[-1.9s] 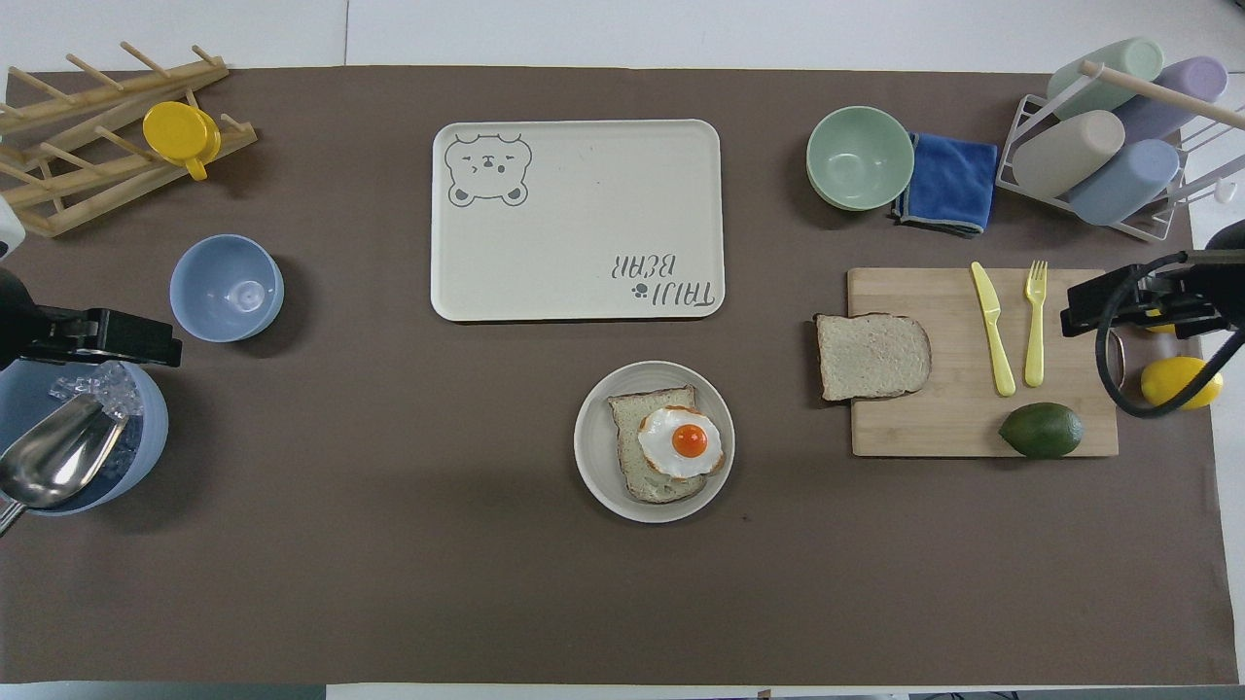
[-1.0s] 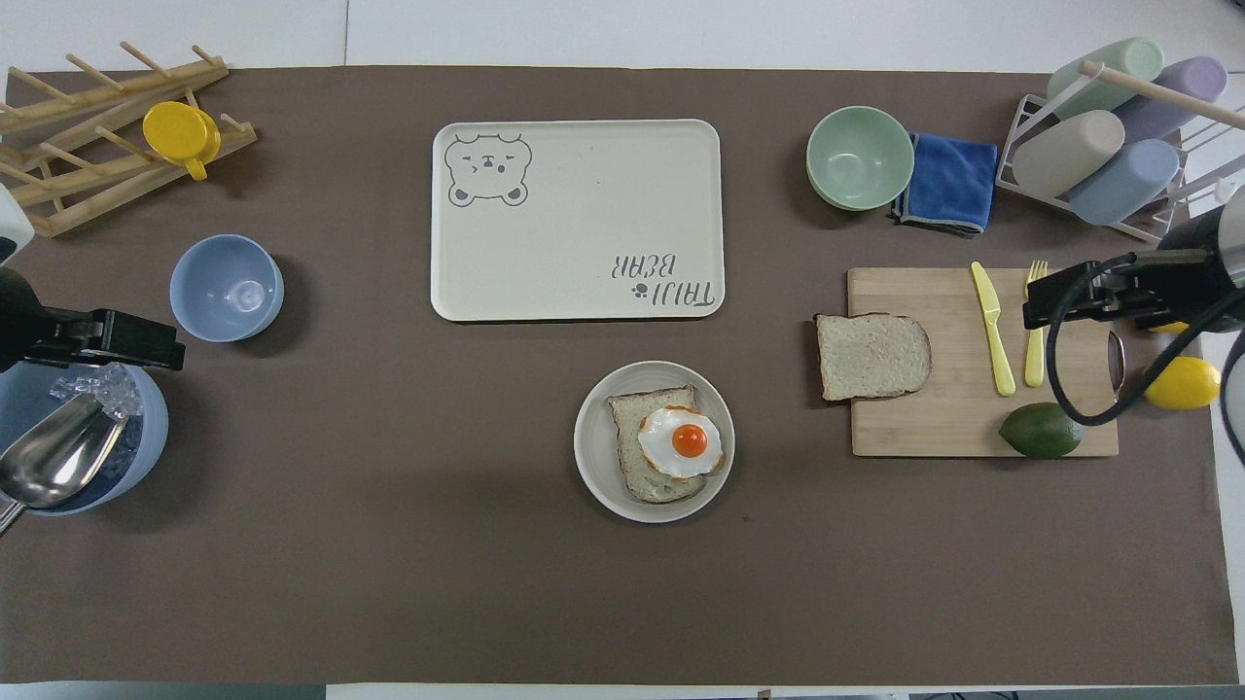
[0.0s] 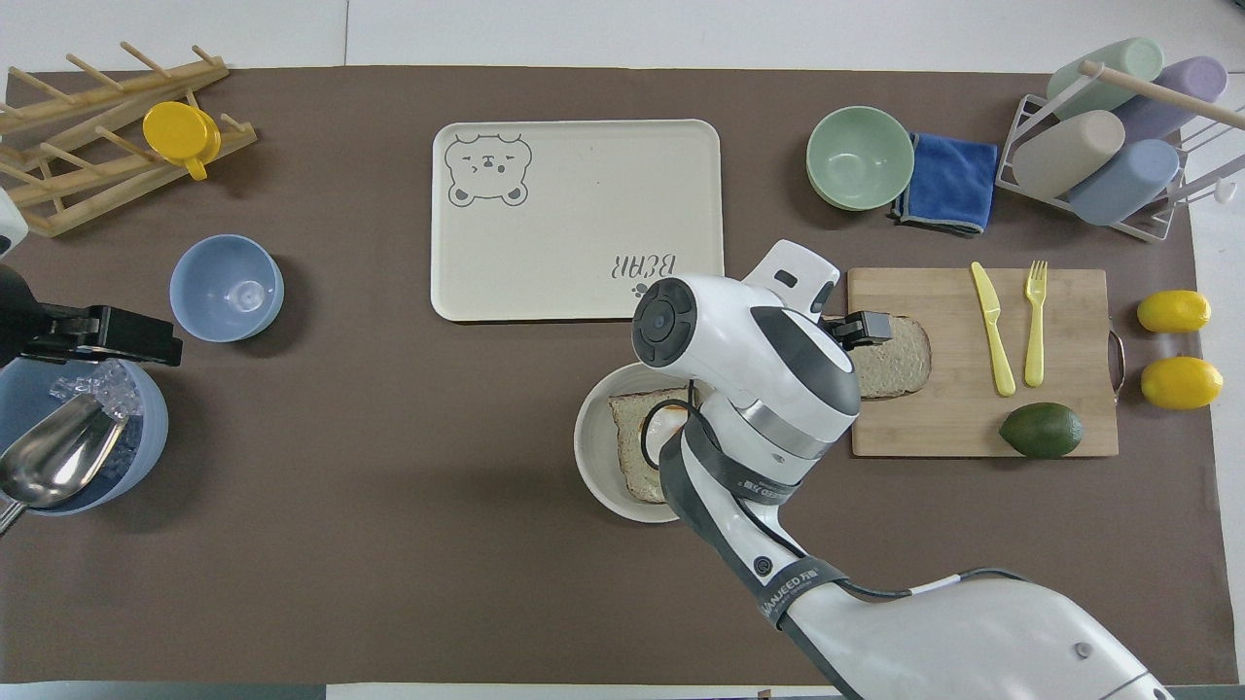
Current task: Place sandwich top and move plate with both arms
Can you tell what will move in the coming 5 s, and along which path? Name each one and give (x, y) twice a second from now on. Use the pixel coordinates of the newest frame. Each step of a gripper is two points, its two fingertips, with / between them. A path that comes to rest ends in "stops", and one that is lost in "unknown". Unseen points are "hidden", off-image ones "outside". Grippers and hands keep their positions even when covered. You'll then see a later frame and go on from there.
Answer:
plain bread slice: (873, 356) (873, 356) (875, 356) (882, 354) (879, 357) (850, 372) (780, 397) (710, 418) (687, 429) (669, 439) (669, 439)
robot's left gripper: (169, 350)/(61, 350) (168, 349)/(60, 349) (167, 348)/(59, 348) (164, 348)/(55, 348) (164, 348)/(54, 348) (163, 347)/(53, 347) (160, 347)/(50, 347) (153, 346)/(43, 348) (144, 345)/(34, 348) stops
robot's right gripper: (872, 335)/(802, 352) (862, 339)/(795, 351) (872, 349)/(806, 359) (866, 359)/(823, 366) (851, 362)/(843, 363) (824, 379)/(817, 380) (757, 404)/(750, 405) (683, 427)/(677, 428) (654, 441)/(648, 442) (651, 449)/(619, 451) (700, 404)/(619, 403)

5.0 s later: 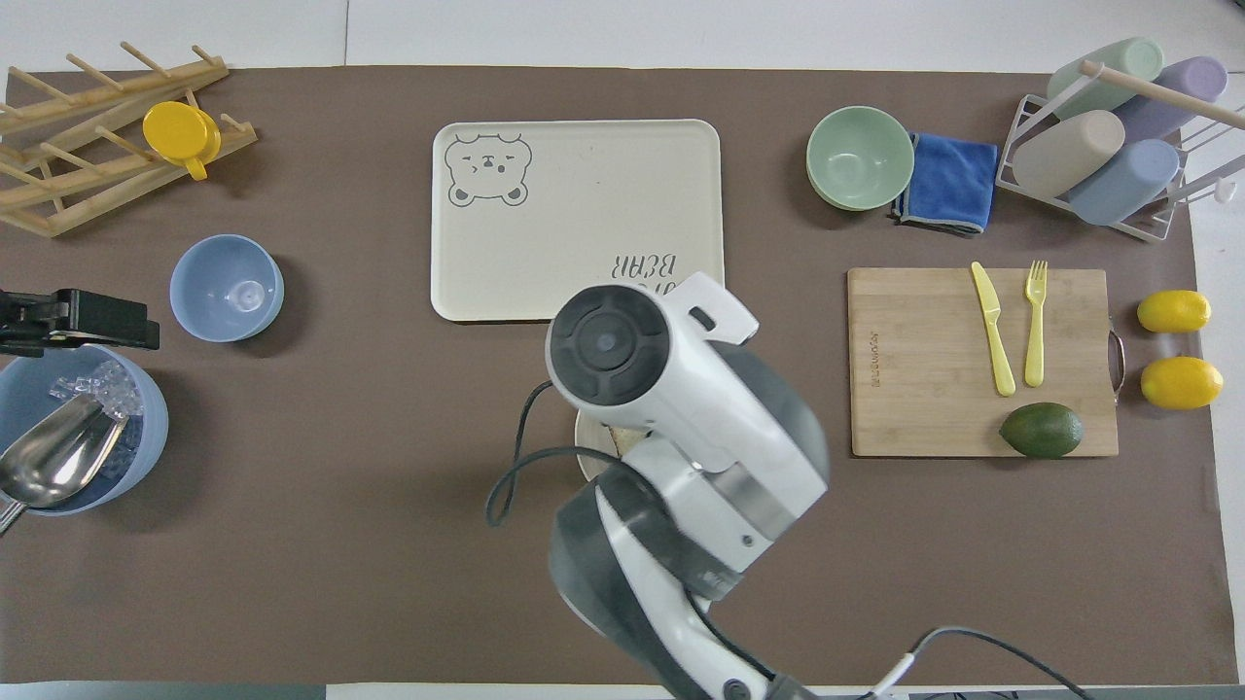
plain bread slice: (669, 439) (669, 439) (669, 439) (669, 439) (669, 439) (669, 439) (669, 438) (662, 422) (594, 307) (551, 209) (580, 205)
round white plate: (654, 436) (654, 436) (654, 436) (654, 436) (654, 436) (654, 436) (653, 434) (645, 420) (582, 313) (542, 217) (570, 208)
bread slice with egg topping: (659, 441) (659, 441) (659, 441) (659, 441) (659, 441) (659, 441) (659, 440) (652, 426) (588, 319) (546, 222) (574, 212)
robot's left gripper: (147, 334)/(36, 342) (331, 337)/(236, 346) (520, 381)/(444, 387) (577, 416)/(512, 420) (591, 431)/(542, 434) (595, 438)/(560, 441) (585, 440)/(577, 440) (578, 432)/(575, 433) (480, 319)/(478, 320) (461, 233)/(459, 234) (498, 225)/(496, 226)
robot's right gripper: (719, 393)/(636, 392) (1041, 346)/(932, 333) (1119, 346)/(1013, 334) (1177, 333)/(1071, 325) (1191, 350)/(1087, 341) (1199, 335)/(1093, 328) stops

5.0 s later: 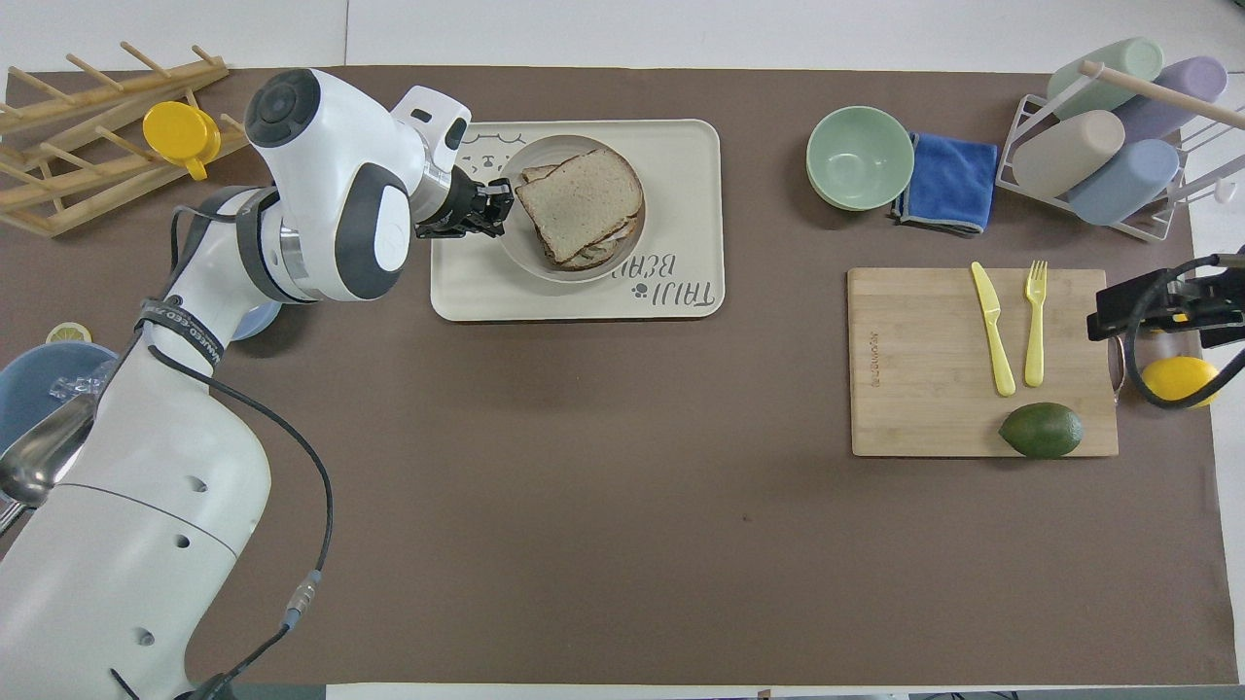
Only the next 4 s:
robot's left gripper: (496, 224)/(494, 225) (506, 226)/(496, 229) (493, 196)/(434, 217) (277, 187)/(193, 213) (190, 208)/(94, 237) (148, 283)/(38, 300) (173, 333)/(65, 340) (176, 318)/(69, 324) (167, 318)/(58, 323)

